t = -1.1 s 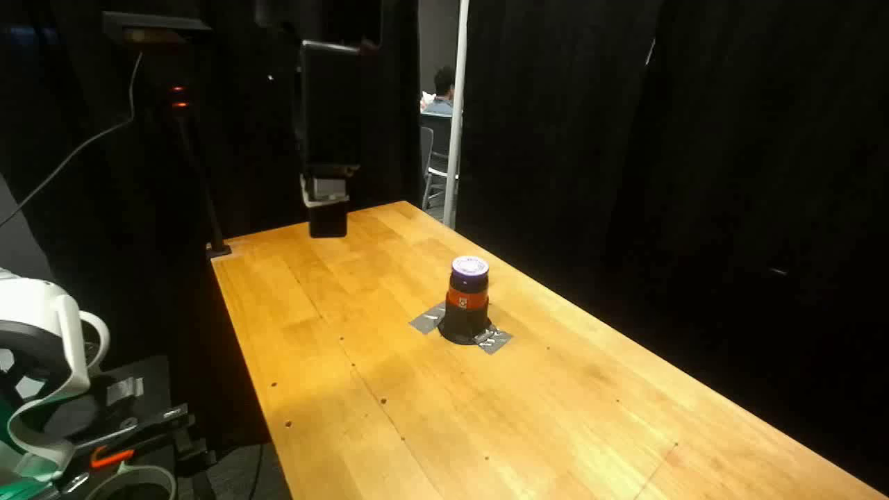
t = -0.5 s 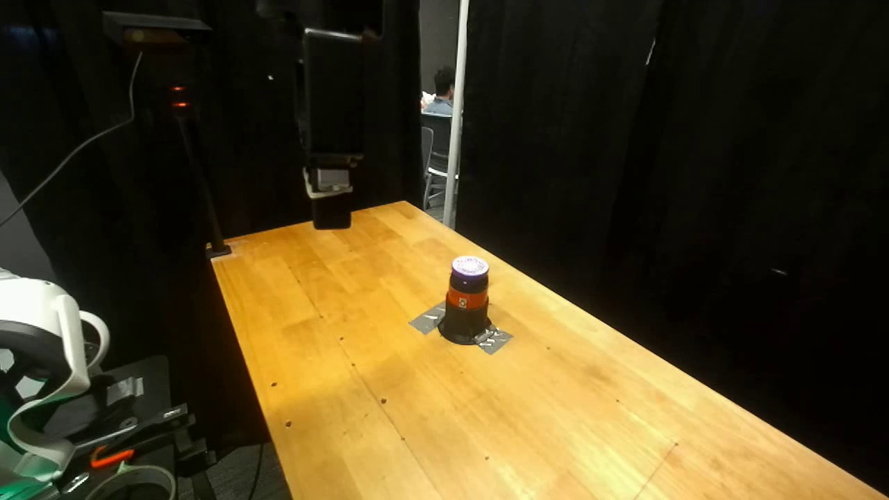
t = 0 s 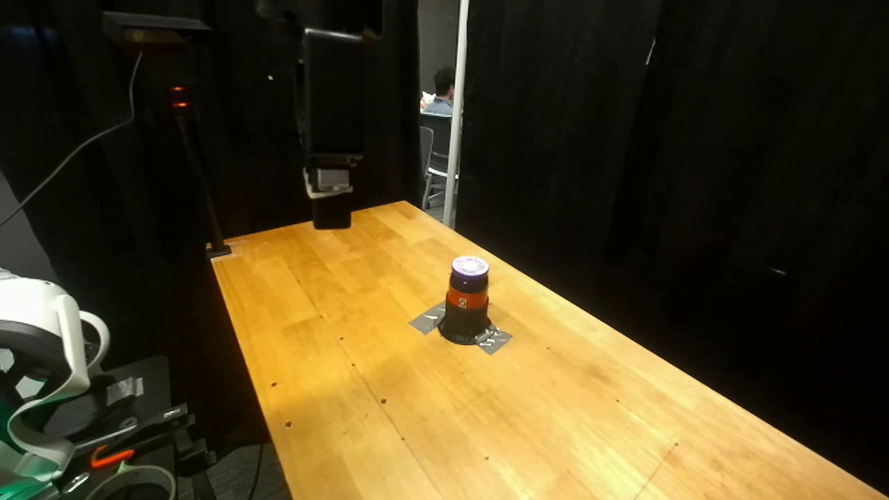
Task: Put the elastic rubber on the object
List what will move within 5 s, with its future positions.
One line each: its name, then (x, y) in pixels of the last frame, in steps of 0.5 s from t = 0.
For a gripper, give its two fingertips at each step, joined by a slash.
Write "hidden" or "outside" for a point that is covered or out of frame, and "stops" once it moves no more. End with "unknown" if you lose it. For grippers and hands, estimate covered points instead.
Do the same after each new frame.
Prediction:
pale elastic rubber band: (328, 186) (328, 186) (328, 186) (338, 181) (377, 192) (435, 218) (494, 244) (494, 262) (483, 271) (470, 273) (458, 278)
gripper: (334, 229)/(323, 200) (334, 229)/(323, 200) (334, 229)/(323, 200) (336, 229)/(324, 200) (393, 210)/(369, 189) (461, 223)/(439, 201) (510, 264)/(487, 241) (505, 286)/(483, 262) (498, 294)/(478, 270) (487, 296)/(466, 271) (459, 300)/(435, 273)

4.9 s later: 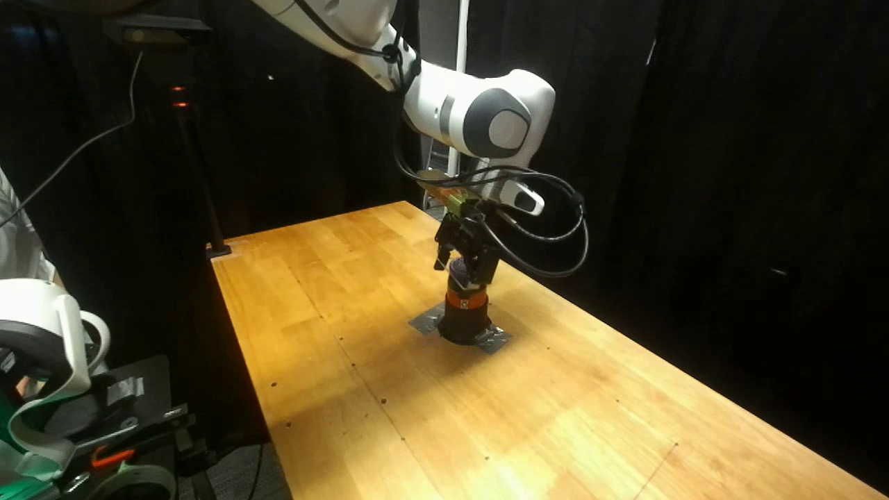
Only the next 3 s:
gripper: (463, 298)/(440, 271) (454, 306)/(435, 282) (439, 304)/(433, 296) (432, 305)/(430, 301) (438, 297)/(436, 293) (442, 277)/(439, 272) (444, 279)/(441, 275)

